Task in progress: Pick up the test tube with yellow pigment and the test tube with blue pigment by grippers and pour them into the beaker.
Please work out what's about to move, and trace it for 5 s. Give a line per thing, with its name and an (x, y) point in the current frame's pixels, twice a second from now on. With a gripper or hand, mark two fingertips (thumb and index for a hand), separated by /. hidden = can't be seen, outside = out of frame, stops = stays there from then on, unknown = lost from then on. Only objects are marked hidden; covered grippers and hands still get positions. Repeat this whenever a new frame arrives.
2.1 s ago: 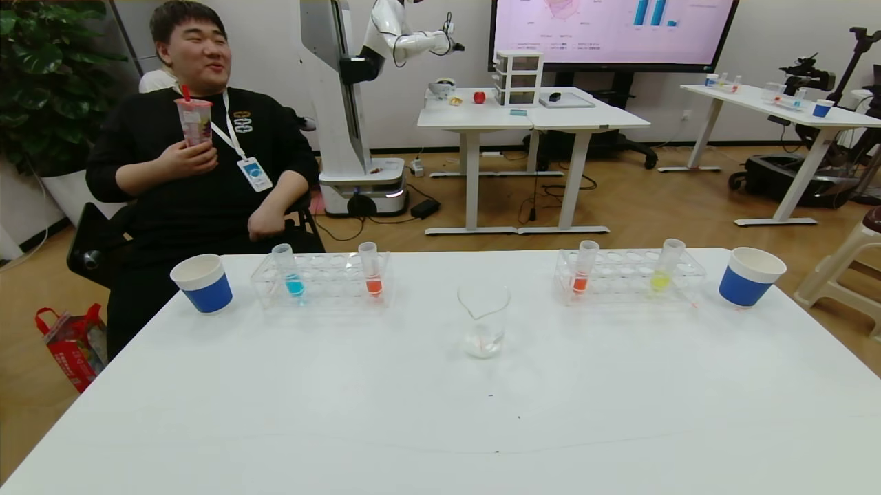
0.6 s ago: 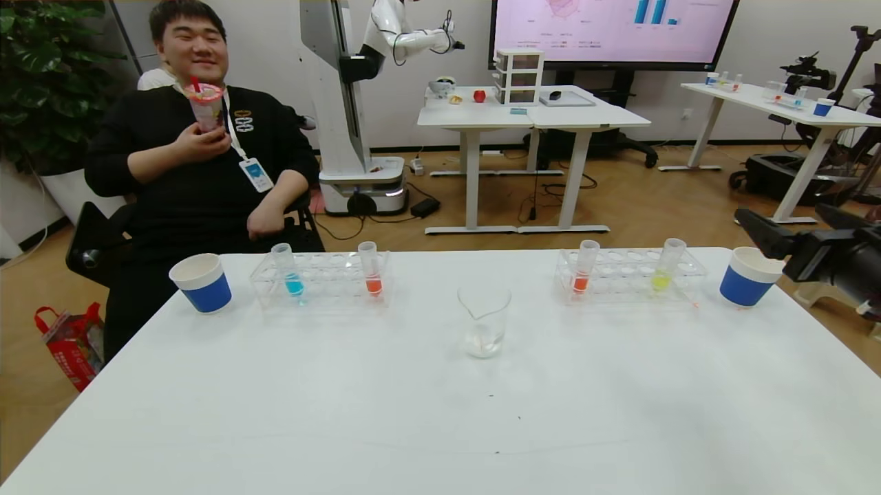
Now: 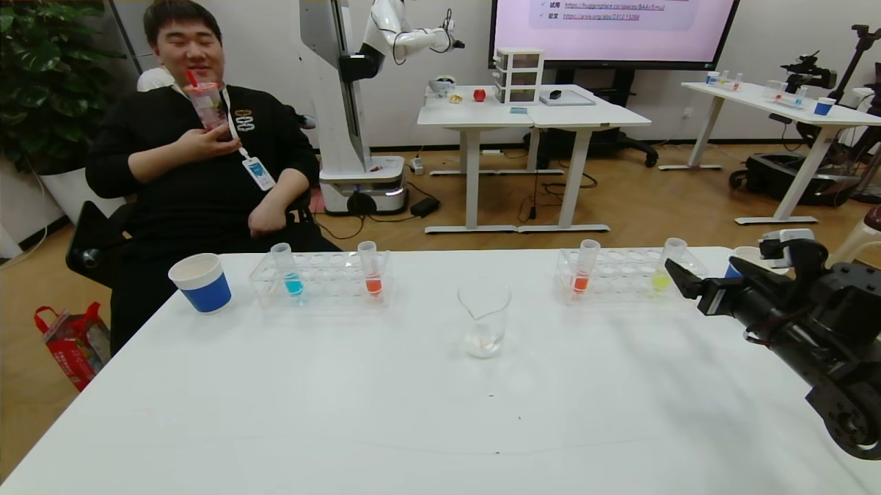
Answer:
test tube with yellow pigment: (665, 269) (665, 269) (665, 269) (666, 268) (669, 266) (682, 233) (664, 207) (611, 201) (551, 208) (512, 218) (502, 231)
pink drink cup with red straw: (209, 115) (207, 118) (207, 120) (156, 111) (190, 102) (205, 116) stops
right gripper: (666, 260)/(730, 257) (648, 256)/(707, 253) (637, 246)/(691, 242) (654, 242)/(686, 243) (659, 240)/(688, 242) (671, 208)/(703, 211) (651, 182)/(684, 182) (594, 181)/(624, 174) (529, 196)/(551, 180) (487, 216)/(501, 193) (478, 238)/(486, 213)
hand on the left: (198, 131)/(227, 127) (197, 135)/(224, 130) (195, 133)/(222, 127) (144, 131)/(174, 134) (180, 121)/(208, 116) (194, 133)/(223, 129) (195, 135)/(224, 133) (194, 134)/(221, 133) (190, 129)/(214, 126) stops

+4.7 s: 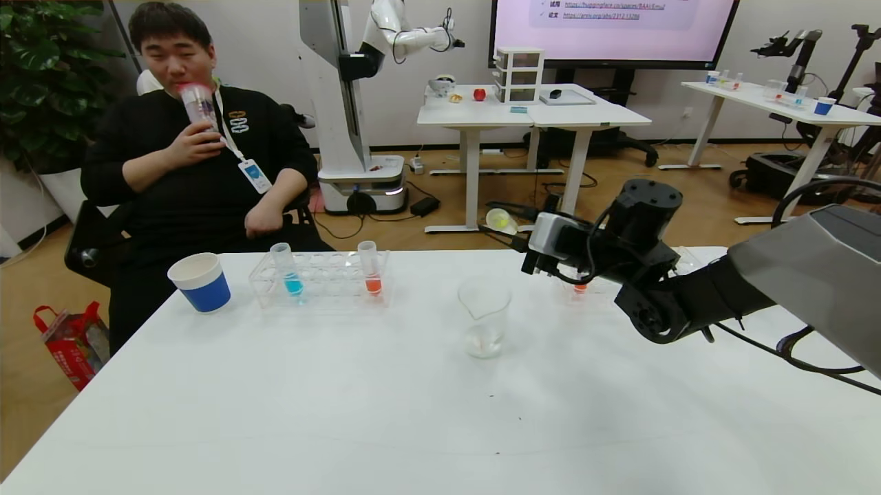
test tube with yellow pigment: (505, 224) (499, 237) (500, 239) (501, 235) (499, 234) (497, 233) (505, 226) (529, 214) (549, 214) (592, 214) (717, 211)
right gripper: (480, 228)/(490, 203) (475, 247)/(482, 222) (476, 252)/(482, 228) (478, 249)/(482, 228) (477, 252)/(478, 232) (475, 254)/(474, 236) (481, 242)/(484, 223) (503, 214)/(516, 192) (532, 192)/(561, 185) (575, 185)/(609, 182) (701, 182)/(735, 182)

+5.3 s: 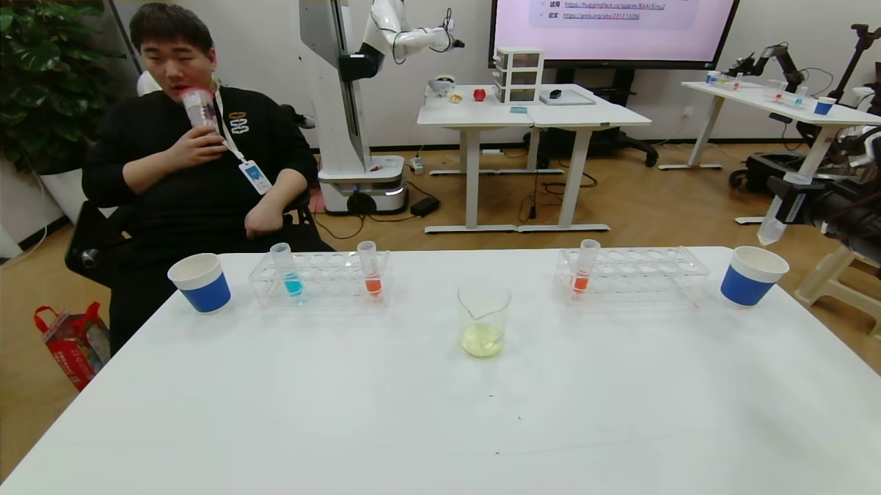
test tube with yellow pigment: (783, 209) (782, 230) (766, 253) (754, 264) (745, 271) hidden (747, 272) stops
right gripper: (768, 180)/(803, 182) (772, 202)/(804, 205) (755, 224)/(787, 228) (719, 217)/(766, 218) (674, 198)/(736, 194) (640, 157)/(709, 150) (723, 96)/(809, 89) outside outside outside outside

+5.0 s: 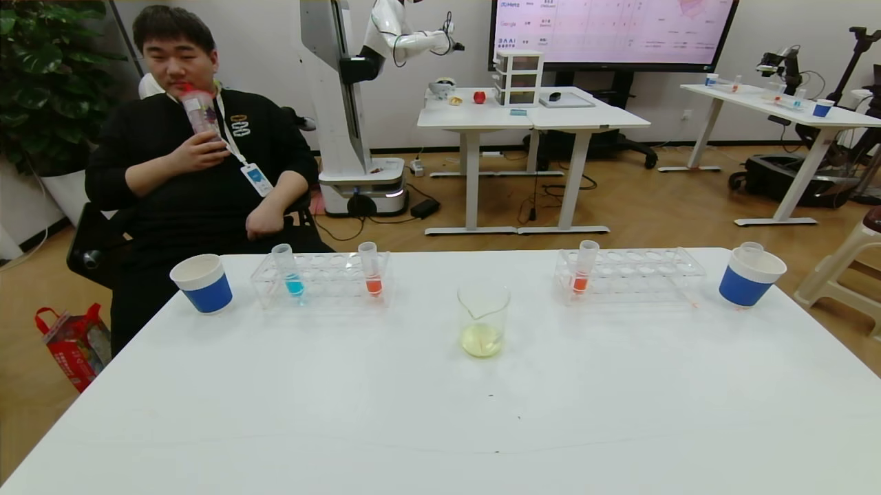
test tube with blue pigment: (289, 274) (289, 274) (289, 274) (289, 274) (289, 274) (289, 274) (289, 274) (289, 274) (289, 272) (288, 266) (283, 244)
pink drink cup with red straw: (201, 122) (194, 135) (158, 198) (127, 251) (118, 260) (110, 268) (109, 267) (108, 267) (109, 266) (110, 265) hidden
left gripper: outside outside outside (98, 207)/(197, 213) (184, 247)/(262, 251) (252, 275)/(314, 277) (254, 262)/(316, 260) (260, 256)/(320, 253) (268, 254)/(309, 252) (272, 250)/(296, 247) (267, 228)/(292, 225)
hand on the left: (190, 138)/(213, 133) (182, 147)/(208, 145) (140, 201)/(179, 213) (106, 247)/(154, 268) (99, 258)/(146, 275) (94, 267)/(140, 281) outside outside outside outside outside

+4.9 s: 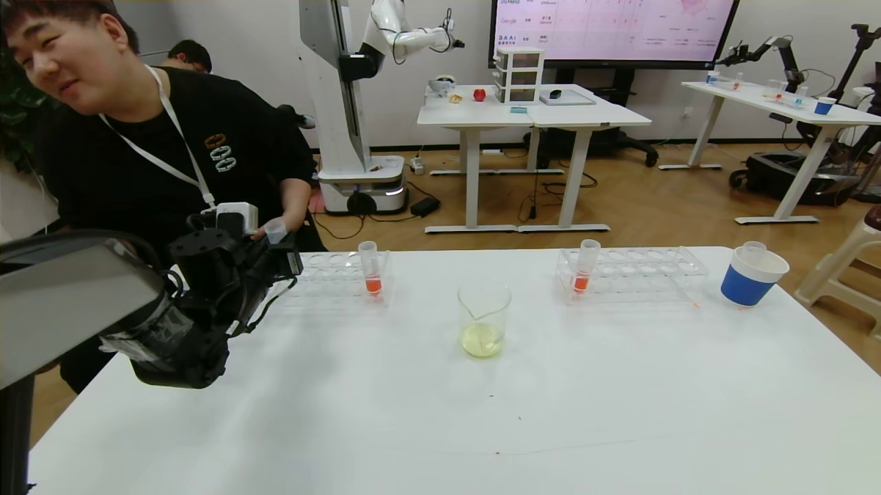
test tube with blue pigment: (284, 249) (281, 231) (343, 215) (396, 208) (424, 218) (450, 231) (467, 253) (468, 251) (464, 249) (460, 246) (447, 234)
pink drink cup with red straw: hidden (110, 267) (110, 264) (110, 263) hidden hidden (114, 133) (63, 67) (62, 75) (61, 83) (52, 88)
left gripper: (267, 234)/(292, 231) (266, 212)/(292, 209) (332, 196)/(359, 196) (393, 189)/(418, 195) (432, 199)/(448, 217) (469, 215)/(475, 241) (486, 242)/(480, 268) (489, 243)/(480, 267) (486, 244)/(475, 267) (483, 245)/(470, 267) (463, 223)/(463, 245)
hand on the left: outside outside outside outside outside outside (112, 159)/(140, 155) (53, 93)/(82, 87) (51, 100)/(78, 94) (48, 108)/(73, 101) (43, 115)/(69, 107)
hand on the right: (255, 235)/(262, 246) (256, 234)/(263, 245) outside outside outside (253, 229)/(259, 241) (271, 224)/(278, 234) stops

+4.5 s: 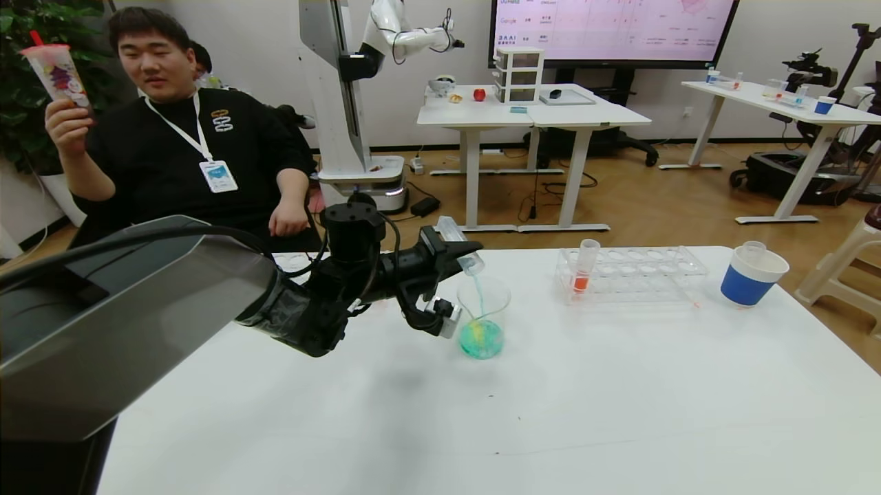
test tube with blue pigment: (460, 246) (446, 233) (431, 220) (398, 208) (371, 213) (276, 197) (187, 211) (175, 236) (190, 251) (200, 266) (202, 276)
pink drink cup with red straw: (61, 84) (52, 88) (43, 93) (55, 91) (50, 92) (50, 89) (51, 87) (48, 88) (52, 85) (61, 85) (95, 97)
left gripper: (483, 245)/(469, 267) (461, 222)/(462, 244) (439, 198)/(455, 220) (390, 186)/(414, 186) (359, 192)/(386, 190) (261, 179)/(289, 175) (168, 194)/(197, 189) (156, 220)/(184, 214) (173, 236)/(202, 229) (170, 235)/(216, 228) (181, 213)/(247, 206)
hand on the left: (48, 109)/(73, 102) (43, 115)/(68, 108) (38, 121)/(64, 113) (44, 117)/(70, 108) (39, 118)/(62, 111) (38, 114)/(59, 108) (41, 114)/(65, 106) (38, 116)/(62, 109) (42, 112)/(66, 103) (49, 112)/(76, 101) (79, 119)/(107, 112)

